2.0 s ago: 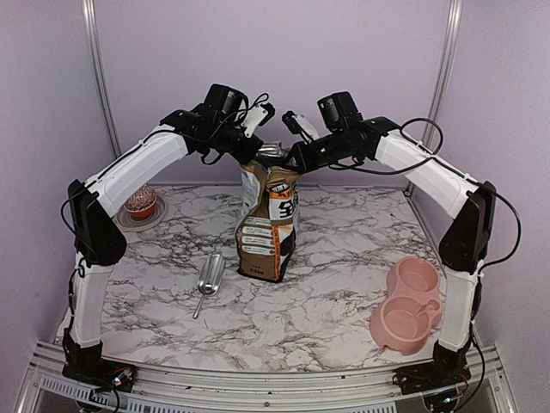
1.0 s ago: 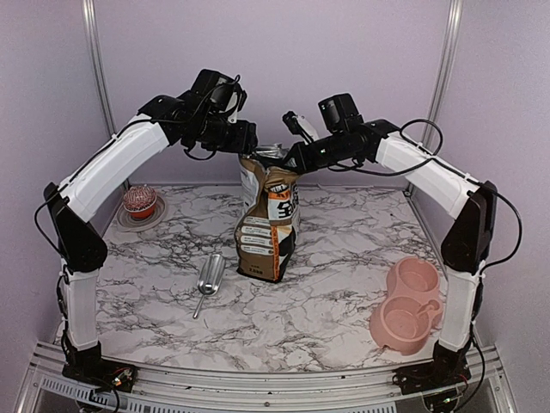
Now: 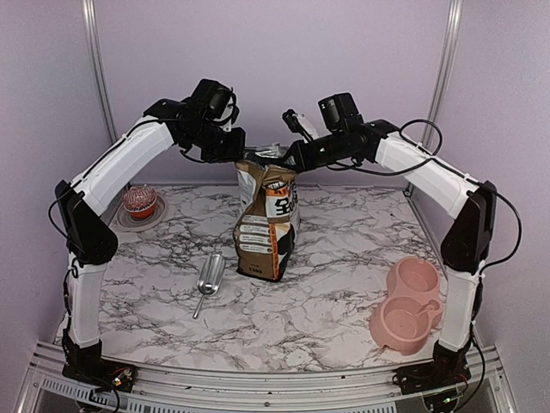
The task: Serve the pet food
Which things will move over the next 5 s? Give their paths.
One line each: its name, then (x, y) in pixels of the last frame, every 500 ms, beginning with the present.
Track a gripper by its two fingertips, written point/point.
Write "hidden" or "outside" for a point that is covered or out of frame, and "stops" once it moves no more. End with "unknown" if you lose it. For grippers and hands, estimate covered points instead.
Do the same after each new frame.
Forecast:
brown dog food bag: (266, 216) (234, 197) (221, 203) (203, 205) (192, 216) (182, 227) stops
robot's left gripper: (239, 156)/(240, 156) (211, 136)/(211, 136) (196, 143)/(196, 143) (176, 142)/(176, 142) (155, 169)/(155, 169) (134, 155)/(146, 157) (124, 145)/(149, 146) (107, 185)/(142, 187) (118, 240)/(149, 242) (124, 241)/(155, 242) (125, 241)/(155, 243)
robot's right gripper: (280, 163)/(280, 163) (258, 147)/(258, 147) (244, 154)/(244, 154) (224, 157)/(224, 157) (214, 176)/(216, 175) (228, 167)/(236, 163) (262, 205)/(269, 198) (242, 252)/(244, 240) (236, 260)/(239, 245) (233, 266)/(236, 254) (231, 273)/(233, 268)

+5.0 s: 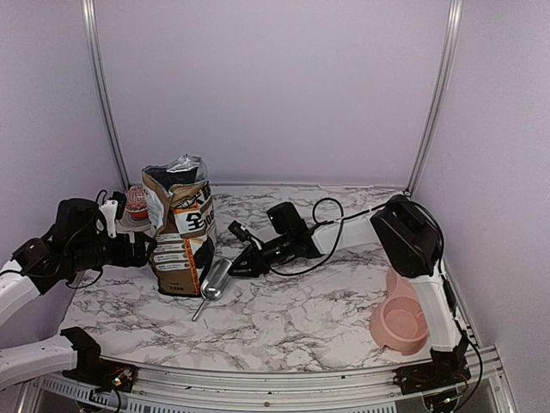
metal scoop: (216, 282) (214, 286) (218, 288) (218, 290) (218, 290) (218, 290) (218, 290) (214, 292) (215, 291) (224, 281) (248, 246)
robot's left gripper: (125, 241)/(155, 243) (126, 241)/(156, 243) (127, 241)/(157, 244) (127, 242)/(157, 244) (128, 242)/(157, 244) (128, 242)/(157, 244) (128, 242)/(158, 244) (129, 242)/(158, 244) (129, 242)/(158, 244) (127, 239)/(154, 241) (124, 215)/(150, 215)
robot's right gripper: (230, 274)/(233, 268) (225, 275)/(228, 272) (226, 276)/(228, 275) (230, 279)/(230, 279) (233, 271)/(236, 271) (223, 273)/(228, 272) (222, 286)/(226, 284) (216, 287)/(219, 286) (216, 287)/(217, 287) (227, 274)/(228, 274) (253, 237)/(253, 237)

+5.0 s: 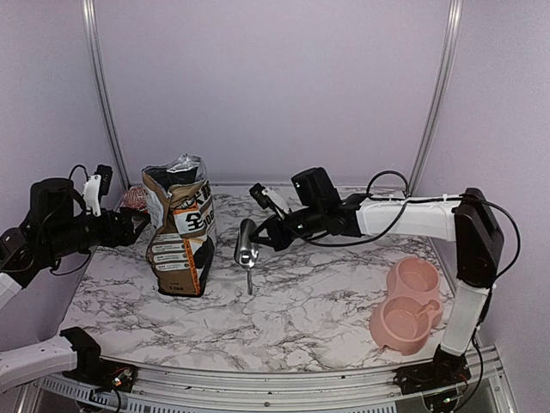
metal scoop: (247, 248) (269, 227) (275, 219) (280, 211) (282, 203) (280, 191) (273, 168) (268, 141) (258, 106) stops
robot's left gripper: (124, 217)/(150, 217) (159, 186)/(182, 191) (219, 192)/(247, 202) (243, 193)/(267, 197) (264, 196)/(273, 197) (269, 191)/(270, 191) (260, 171)/(261, 170) (253, 138)/(254, 137) (244, 105)/(245, 104) stops
robot's right gripper: (251, 239)/(251, 239) (273, 218)/(273, 218) (278, 209)/(278, 209) (285, 201)/(286, 201) (284, 191)/(284, 191) (278, 193)/(292, 183) (297, 175)/(324, 165) (311, 151)/(335, 147) (317, 134)/(329, 127) (297, 133)/(303, 123) (288, 120)/(294, 112)

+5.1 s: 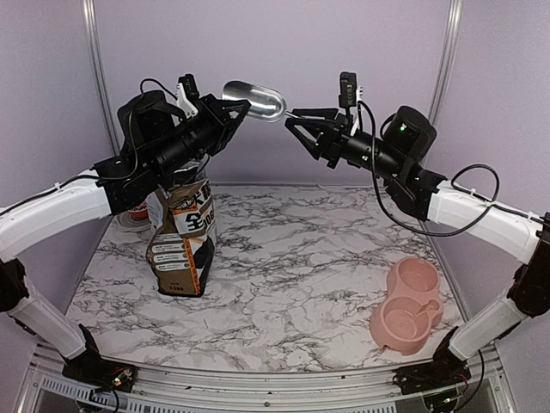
metal scoop: (260, 102) (259, 102) (260, 102) (260, 101) (260, 101) (261, 101) (261, 102) (267, 110) (281, 120) (286, 130) (287, 138)
robot's left gripper: (248, 106)/(248, 104) (247, 105)/(248, 104) (248, 105)/(249, 104) (248, 105)/(249, 104) (248, 105)/(249, 104) (248, 103)/(249, 102) (248, 104)/(249, 103) (243, 119)/(250, 110) (213, 131)/(227, 125) (154, 126)/(175, 122) (133, 154)/(160, 158)
robot's right gripper: (286, 121)/(292, 114) (284, 120)/(289, 115) (282, 117)/(288, 110) (282, 118)/(286, 113) (282, 118)/(285, 113) (285, 115)/(287, 111) (286, 114)/(287, 112) (290, 117)/(291, 116) (310, 124)/(312, 122) (309, 131)/(311, 130) (309, 141)/(311, 140)

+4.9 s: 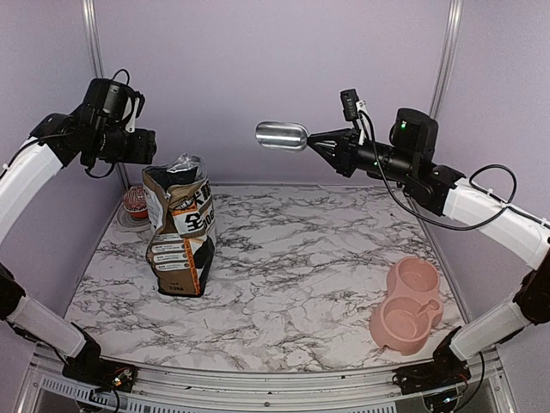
metal scoop: (287, 137) (289, 140) (289, 143) (289, 146) (294, 153) (339, 192) (384, 232) (408, 258) (379, 251) (349, 244) (310, 220)
pink double pet bowl: (407, 306) (407, 306) (407, 306) (407, 306) (407, 306) (407, 306) (407, 306) (401, 303) (378, 290) (355, 278) (317, 255)
robot's left gripper: (130, 148)/(156, 150) (145, 167)/(167, 172) (161, 167)/(161, 167) (152, 163)/(165, 162) (140, 162)/(160, 159) (150, 177)/(159, 175) (156, 177)/(156, 177) (155, 179)/(155, 179) stops
robot's right gripper: (309, 140)/(311, 139) (309, 144)/(311, 143) (310, 146)/(312, 144) (308, 151)/(310, 150) (308, 151)/(310, 150) (348, 168)/(351, 168) (399, 223)/(403, 223) (416, 254)/(420, 254) (399, 263)/(402, 263) (346, 243)/(349, 244) (312, 218)/(315, 219)

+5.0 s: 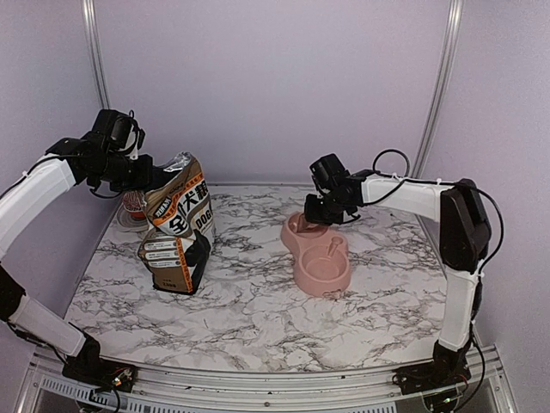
brown dog food bag: (177, 226) (176, 226) (166, 232) (166, 235) (165, 234) (165, 234) (165, 233) stops
metal scoop: (310, 220) (332, 219) (326, 204) (322, 202) (320, 201) (318, 202) (317, 208) (315, 211) (312, 214) (308, 209) (308, 211)
robot's left gripper: (151, 180)/(151, 180) (148, 179)/(148, 179) (147, 174)/(147, 174) (152, 168)/(155, 168) (149, 153)/(169, 155) (150, 163)/(166, 175) (161, 167)/(171, 177) (166, 165)/(166, 165) (138, 141)/(157, 150) (129, 157)/(153, 165) (149, 170)/(150, 170)
robot's right gripper: (312, 218)/(315, 219) (335, 217)/(338, 218) (330, 190)/(333, 191) (330, 203)/(333, 203) (328, 201)/(331, 201) (327, 201)/(330, 201) (328, 209)/(331, 209) (326, 210)/(329, 210) (323, 210)/(326, 210) stops

